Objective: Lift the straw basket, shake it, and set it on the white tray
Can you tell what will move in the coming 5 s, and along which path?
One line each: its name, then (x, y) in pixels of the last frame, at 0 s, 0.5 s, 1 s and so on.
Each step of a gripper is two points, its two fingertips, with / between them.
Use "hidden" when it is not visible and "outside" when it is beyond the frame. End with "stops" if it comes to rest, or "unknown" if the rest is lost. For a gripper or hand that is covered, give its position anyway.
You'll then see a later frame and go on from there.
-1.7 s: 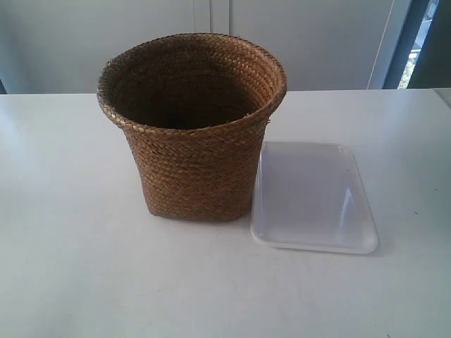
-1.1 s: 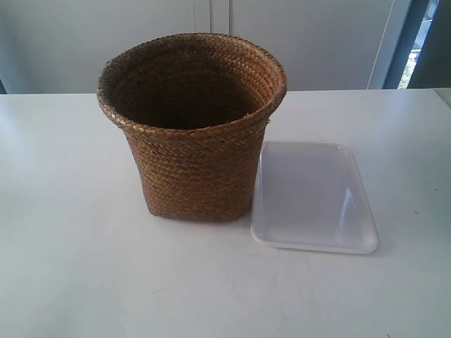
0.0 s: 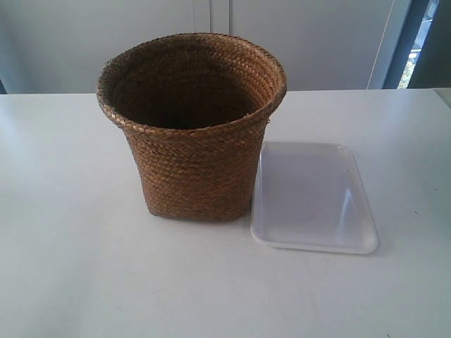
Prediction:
robot's left gripper: outside outside outside outside (10, 14)/(13, 13) (41, 65)/(63, 55) (42, 52)/(75, 36) (69, 59)/(102, 42) (87, 76)/(119, 59) (124, 89)/(155, 76) (129, 89)/(144, 83)
robot's right gripper: outside outside outside outside (411, 38)/(411, 38) (339, 76)/(372, 80) (306, 6)/(348, 30) (268, 54)/(315, 74) (250, 73)/(295, 91) (245, 86)/(288, 101) (249, 106)/(270, 113)

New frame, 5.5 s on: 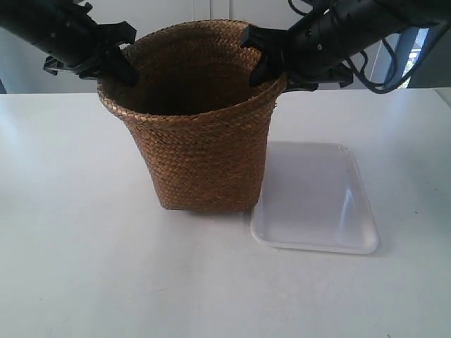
straw basket: (197, 110) (187, 109) (177, 108) (175, 105) (183, 98) (186, 99) (188, 102) (190, 97) (183, 129) (181, 129) (179, 118)
red cylinders: hidden hidden hidden (197, 167) (204, 161) (204, 163) (202, 168) (224, 143) (204, 191) (212, 173) (224, 147)
robot's left gripper: (137, 81)/(144, 78) (125, 60)/(132, 57) (99, 86)/(107, 84) (113, 91)/(121, 91) (105, 67)/(113, 64) (106, 75)/(114, 72) (94, 22)/(102, 19) (114, 76)/(122, 73) (114, 83)/(122, 81) (102, 45)/(110, 42) (99, 30)/(107, 26)
robot's right gripper: (249, 83)/(269, 91) (241, 60)/(265, 67) (231, 92)/(256, 94) (241, 97)/(267, 95) (248, 95)/(274, 94) (247, 101)/(272, 100) (266, 32)/(295, 32) (255, 107)/(280, 105) (241, 109)/(266, 106) (246, 67)/(274, 66) (242, 44)/(271, 44)

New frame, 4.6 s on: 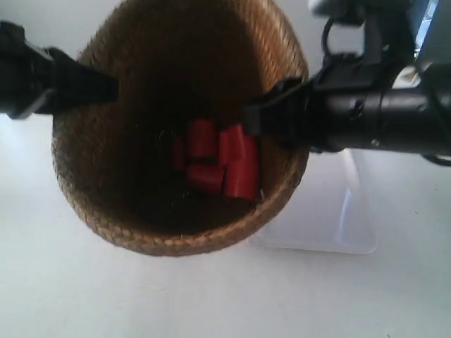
straw basket: (182, 125) (179, 116) (171, 93) (161, 101) (159, 149) (158, 153) (158, 139) (156, 132) (155, 127) (155, 117) (190, 91)
red cylinders: (217, 161) (226, 144) (220, 120) (205, 153) (188, 214) (201, 196) (186, 203) (184, 202) (188, 197) (190, 184) (209, 152)
robot's left gripper: (112, 87)/(119, 84) (94, 33)/(102, 29) (84, 34)/(92, 31) (96, 98)/(104, 96) (99, 134)/(107, 132) (98, 124)/(106, 122) (93, 105)/(102, 103) (68, 42)/(76, 38) (82, 97)/(90, 95) (81, 93)/(90, 91) (97, 31)/(105, 27)
robot's right gripper: (241, 117)/(266, 114) (247, 40)/(275, 41) (237, 48)/(265, 47) (223, 111)/(249, 109) (217, 150)/(241, 146) (214, 138)/(239, 135) (214, 118)/(239, 116) (229, 24)/(258, 26) (219, 101)/(244, 100) (218, 102)/(243, 100) (251, 37)/(277, 38)

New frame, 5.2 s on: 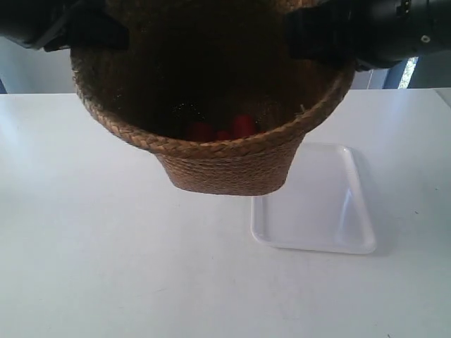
straw basket: (214, 77) (289, 92) (326, 103) (325, 102) (324, 104) (324, 108) (324, 112) (326, 114) stops
red cylinders: (222, 135) (285, 143) (321, 150) (319, 150) (318, 151) (317, 154) (315, 156) hidden hidden hidden hidden
robot's left gripper: (120, 34)/(128, 30) (213, 58)/(222, 54) (263, 75)/(272, 72) (259, 71)/(269, 69) (261, 85)/(270, 83) (261, 84)/(270, 82) (263, 82)/(272, 80) (266, 83)/(275, 80) (266, 84)/(275, 82) (257, 84)/(291, 77) (254, 72)/(301, 60)
robot's right gripper: (287, 47)/(313, 46) (346, 58)/(370, 57) (375, 80)/(399, 79) (377, 85)/(400, 84) (375, 91)/(398, 90) (375, 106)/(397, 105) (378, 107)/(401, 106) (378, 107)/(401, 106) (381, 109)/(403, 107) (370, 105)/(412, 100) (365, 90)/(415, 85)

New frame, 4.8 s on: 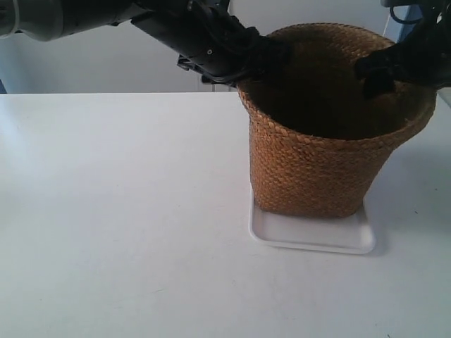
robot's left gripper: (254, 79)/(297, 69) (254, 68)/(301, 57) (233, 14)/(278, 1) outside outside outside outside outside outside outside outside
robot's right gripper: (365, 97)/(414, 92) (370, 72)/(421, 68) (391, 28)/(448, 24) outside outside stops

